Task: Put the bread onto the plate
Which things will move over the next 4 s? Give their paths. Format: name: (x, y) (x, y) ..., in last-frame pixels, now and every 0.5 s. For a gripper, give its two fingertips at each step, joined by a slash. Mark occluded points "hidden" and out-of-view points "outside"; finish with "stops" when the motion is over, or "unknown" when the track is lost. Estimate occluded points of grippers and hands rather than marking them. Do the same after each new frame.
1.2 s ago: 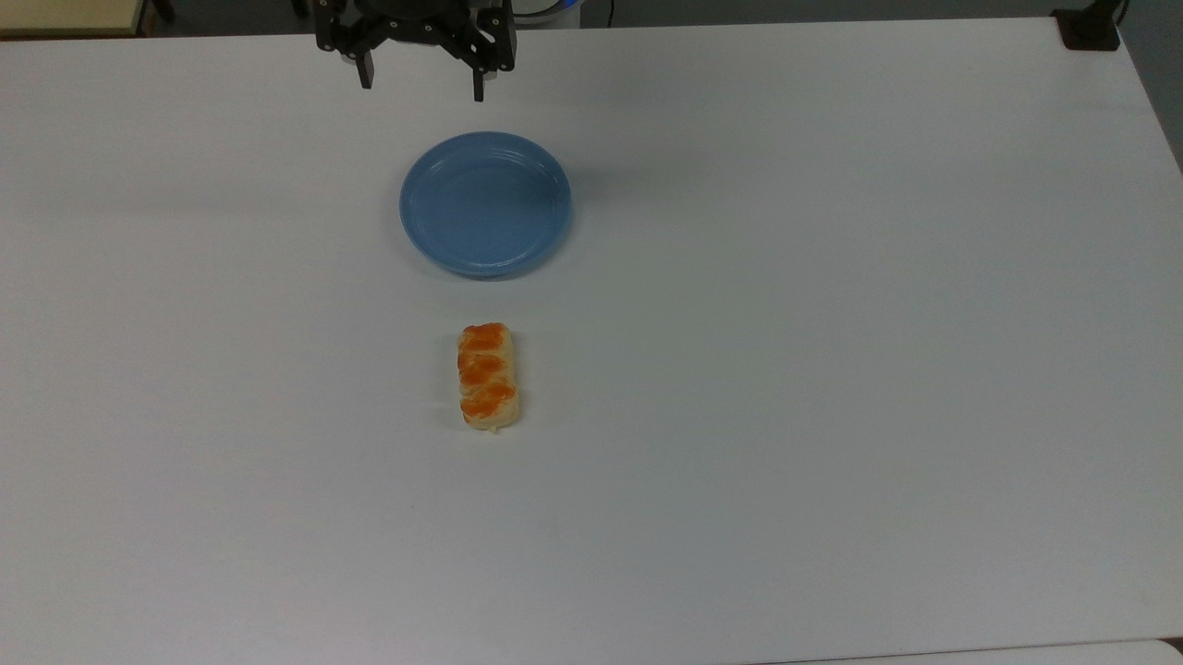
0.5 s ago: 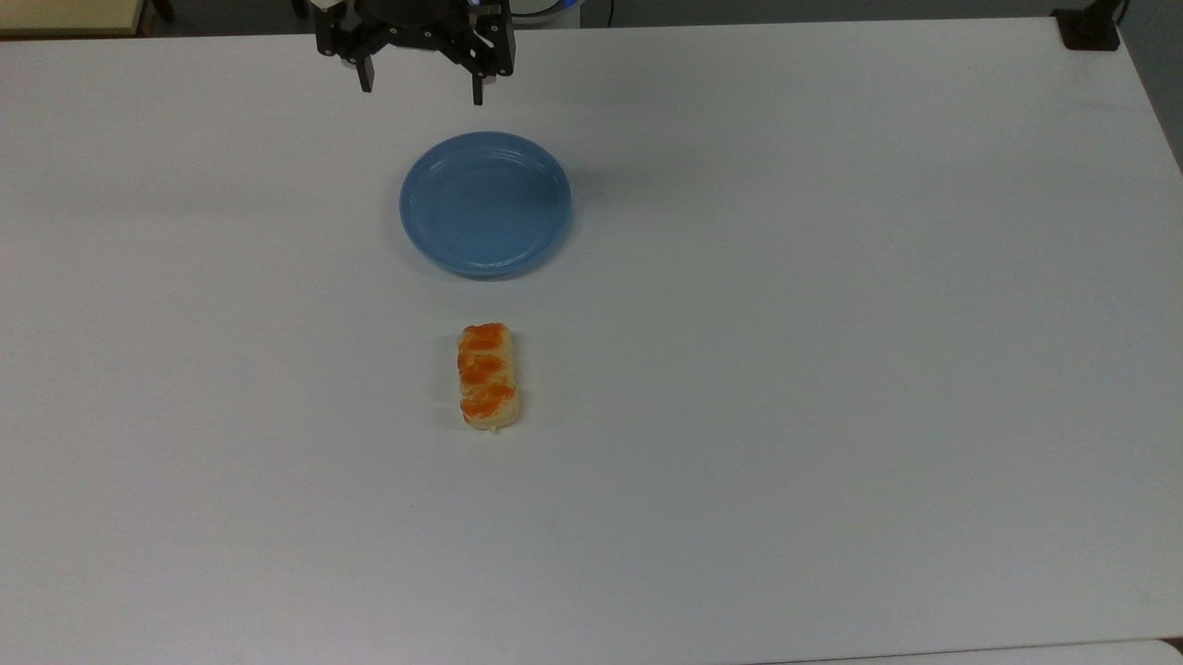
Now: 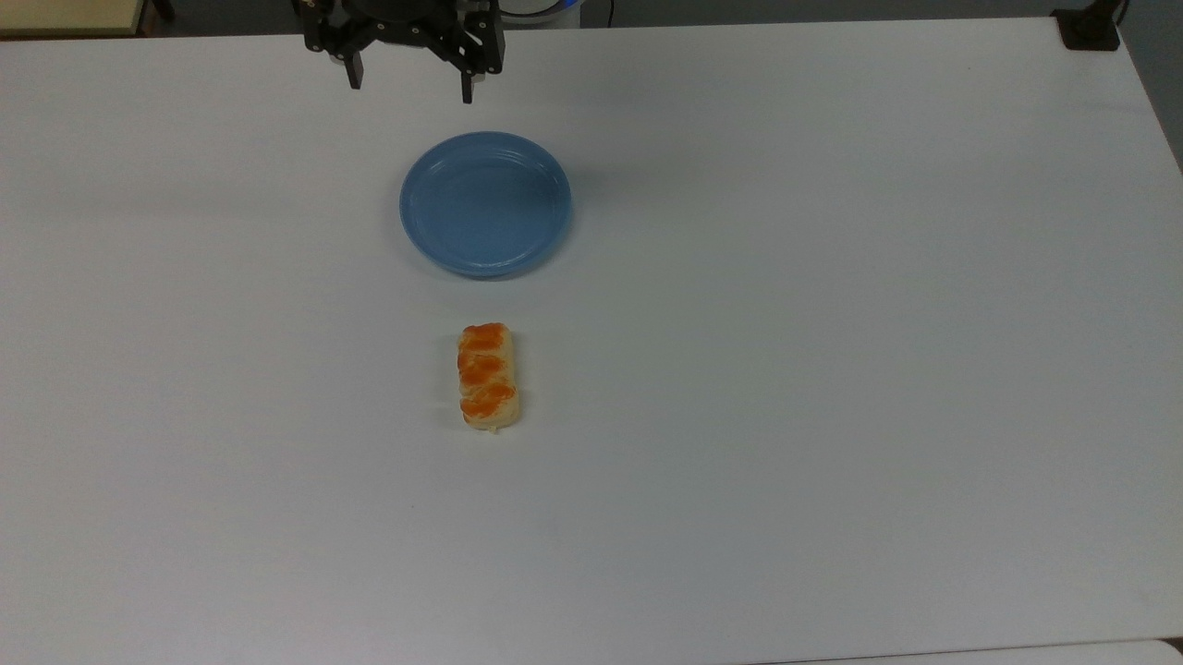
golden bread roll: (488, 377) (488, 377) (488, 377) (484, 377) (469, 303) (466, 199) (479, 186) stops
gripper: (363, 81)/(463, 94) (370, 185)/(467, 196) (416, 345)/(502, 350) (448, 378)/(520, 378) (445, 319)/(471, 320) (454, 181)/(480, 180) (461, 190)/(501, 187) (435, 195)/(514, 192) (391, 103)/(489, 118)

